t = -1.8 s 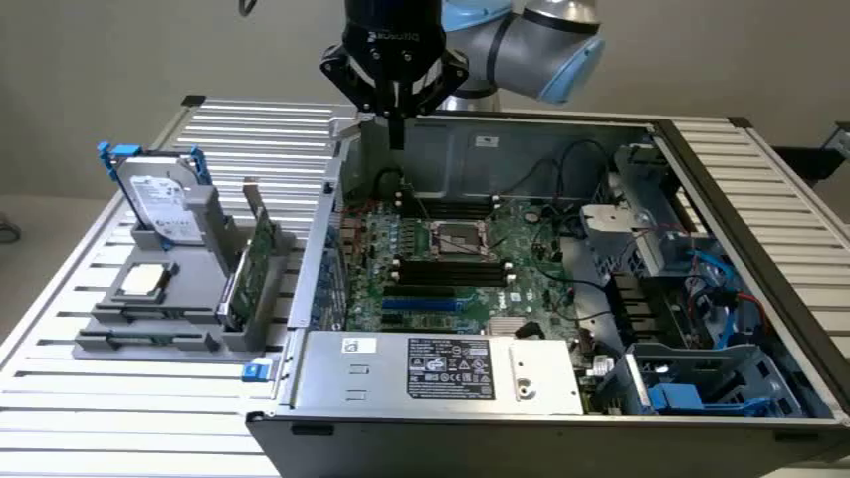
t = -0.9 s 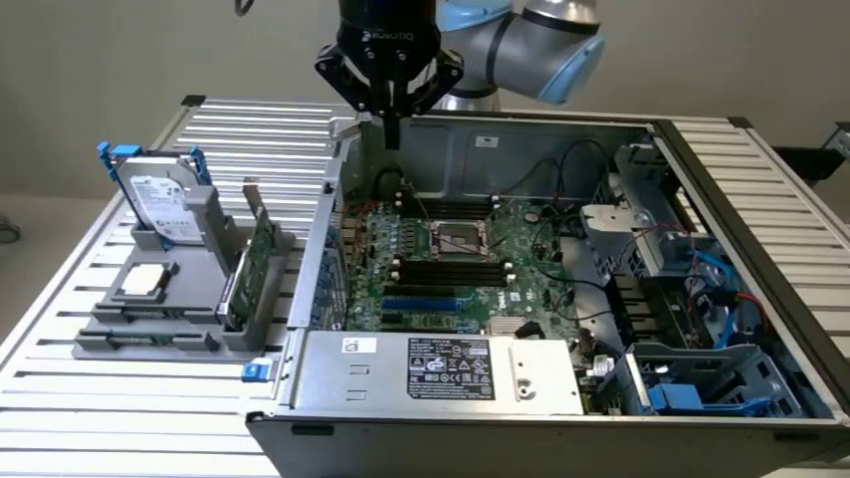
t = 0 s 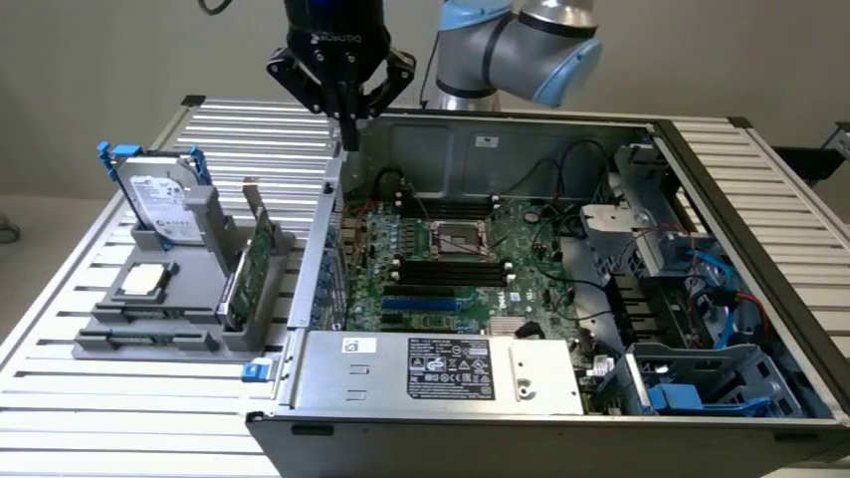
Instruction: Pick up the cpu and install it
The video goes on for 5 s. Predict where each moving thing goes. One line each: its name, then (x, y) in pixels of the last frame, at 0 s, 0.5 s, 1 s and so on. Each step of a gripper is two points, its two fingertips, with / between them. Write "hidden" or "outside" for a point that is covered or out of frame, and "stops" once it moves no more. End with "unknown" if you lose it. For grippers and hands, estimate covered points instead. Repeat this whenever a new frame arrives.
gripper: (355, 148)/(354, 148) (333, 149)/(332, 149) (310, 150)/(310, 150) (288, 151)/(287, 151) (265, 152)/(264, 152) (243, 153)/(242, 153) (221, 155)/(221, 155) (200, 156)/(200, 156) (179, 158)/(179, 158) (159, 160)/(159, 160) (140, 162)/(139, 162)

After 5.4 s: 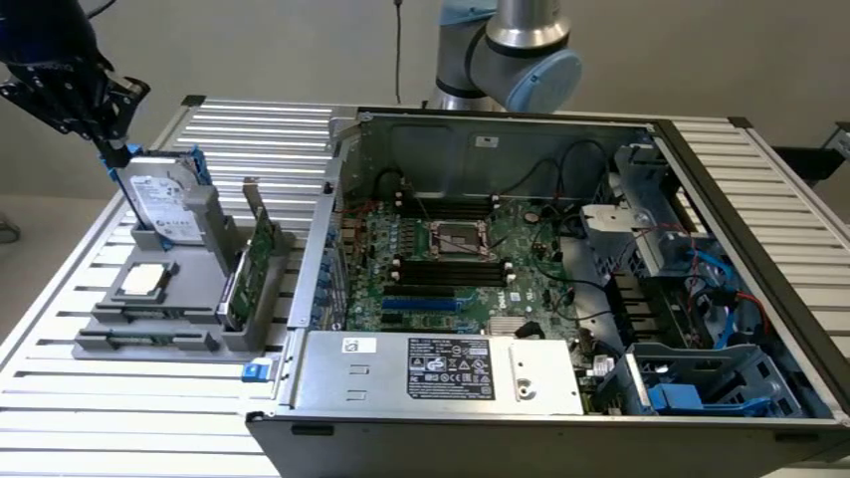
gripper: (124, 164)/(124, 164) (113, 165)/(113, 165) (113, 165)/(113, 165) (113, 165)/(113, 165) (110, 166)/(110, 166) (115, 167)/(99, 167) (121, 169)/(86, 167) (125, 171)/(74, 169) (124, 176)/(68, 174) (126, 183)/(70, 183) (129, 191)/(73, 191)

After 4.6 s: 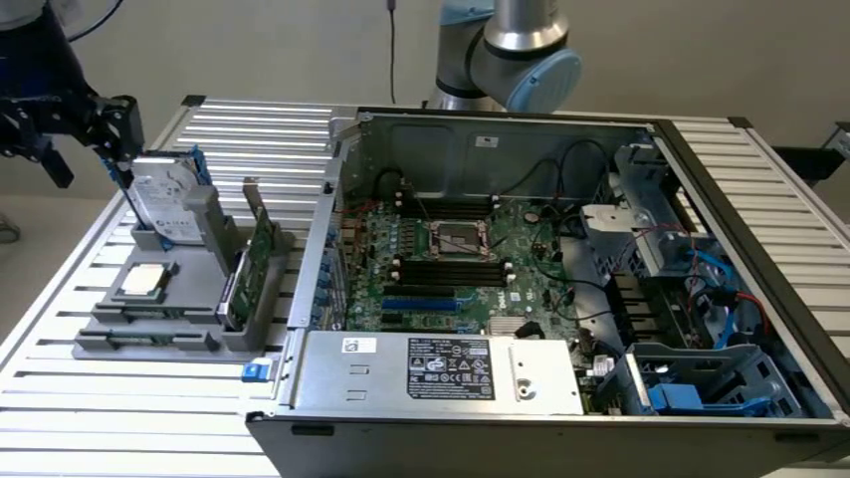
gripper: (127, 185)/(71, 184) (129, 192)/(74, 193) (131, 201)/(76, 202) (132, 211)/(77, 212) (133, 221)/(78, 222) (135, 229)/(81, 231) (137, 237)/(84, 238) (141, 244)/(88, 245) (145, 250)/(93, 251) (149, 255)/(96, 255) (154, 260)/(98, 258)

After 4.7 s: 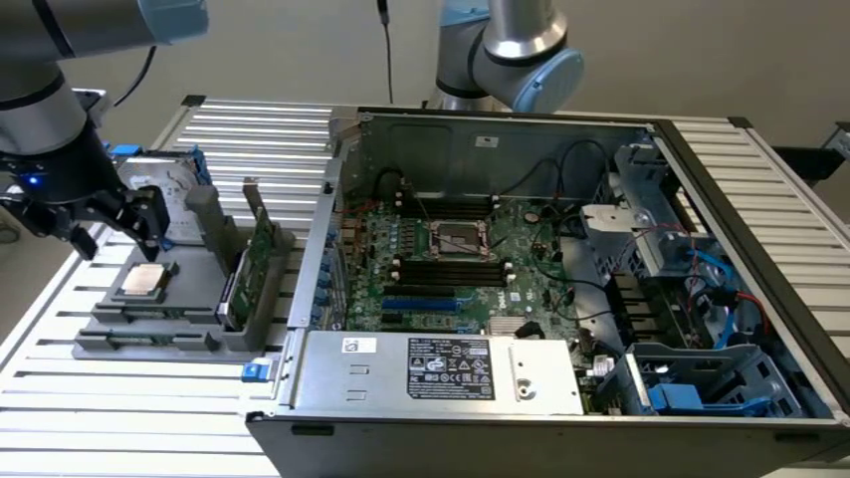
gripper: (151, 257)/(97, 256) (155, 262)/(100, 260) (158, 267)/(104, 264) (161, 272)/(108, 269) (164, 275)/(112, 272) (166, 277)/(114, 274) stops

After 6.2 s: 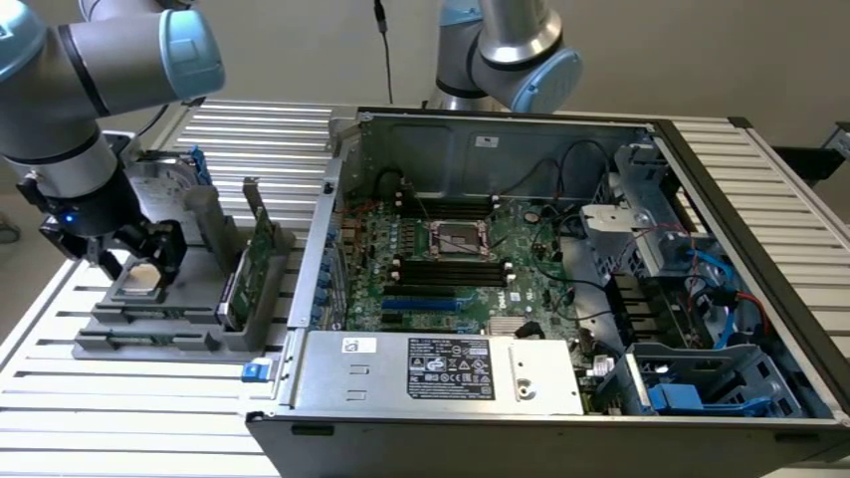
silver square CPU: (142, 279) (142, 279) (141, 279) (141, 279) (140, 279) (139, 279) (138, 279) (137, 277) (135, 274) (131, 268) (125, 258)
gripper: (169, 279)/(119, 276) (169, 280)/(119, 277) (169, 281)/(118, 278) (169, 281)/(118, 278) (166, 282)/(122, 279) (164, 282)/(124, 280) (163, 282)/(126, 280) (162, 281)/(126, 279) (160, 279)/(124, 277) (156, 272)/(119, 270) (150, 263)/(112, 260)

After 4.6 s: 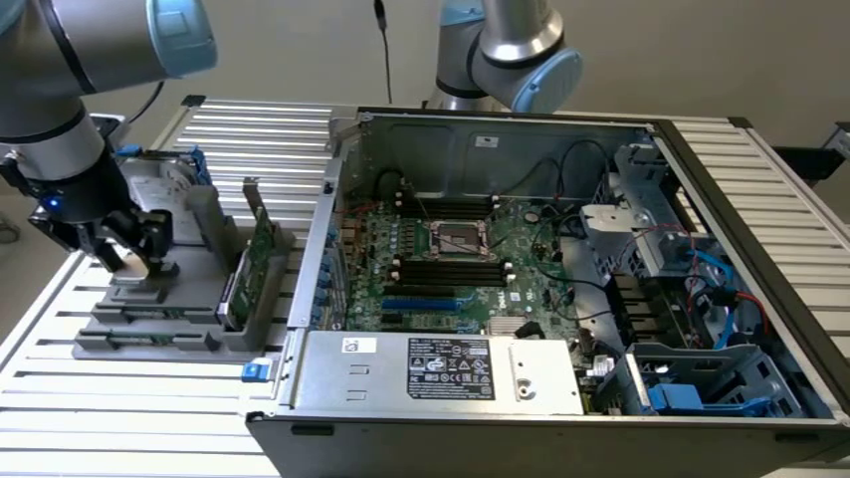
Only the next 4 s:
silver square CPU: (130, 267) (123, 256) (121, 244) (125, 231) (129, 218) (132, 204) (138, 191) (153, 177) (167, 162)
gripper: (155, 271)/(118, 268) (149, 260)/(110, 258) (144, 248)/(104, 245) (148, 235)/(107, 232) (158, 222)/(116, 219) (162, 207)/(119, 204) (167, 192)/(122, 188) (182, 178)/(135, 173) (198, 166)/(151, 161)

